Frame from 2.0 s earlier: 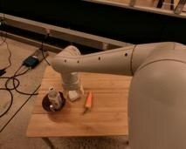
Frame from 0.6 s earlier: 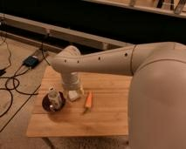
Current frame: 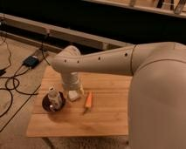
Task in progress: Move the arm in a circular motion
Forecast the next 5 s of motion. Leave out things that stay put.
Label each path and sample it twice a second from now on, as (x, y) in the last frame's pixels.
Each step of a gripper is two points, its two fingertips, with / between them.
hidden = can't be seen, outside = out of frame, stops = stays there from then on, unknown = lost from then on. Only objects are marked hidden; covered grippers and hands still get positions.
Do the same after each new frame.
robot's right gripper: (65, 98)/(84, 96) (65, 97)/(83, 95) (68, 92)/(86, 91) (73, 84)/(90, 84) (80, 75)/(96, 76) (91, 72)/(107, 73) (104, 75)/(120, 77) (109, 87)/(126, 89) (102, 103)/(120, 103) (81, 113)/(100, 106) (64, 108)/(81, 99)

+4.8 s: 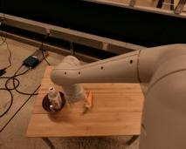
robot's right gripper: (69, 111)/(87, 103) (62, 99)/(78, 91) (65, 82)/(81, 76) (78, 72)/(93, 69) (93, 67)/(109, 67) (107, 73)/(124, 76) (108, 86)/(126, 91) (94, 100)/(113, 101) (76, 104)/(95, 102) (68, 95)/(85, 91) (69, 84)/(85, 81)

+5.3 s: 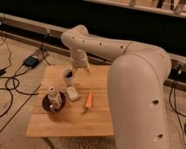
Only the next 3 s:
robot's right gripper: (75, 77)/(91, 75) (87, 69)/(103, 69) (103, 69)/(119, 71) (115, 78)/(132, 83) (108, 94)/(126, 99) (86, 104)/(104, 103) (78, 100)/(96, 98)

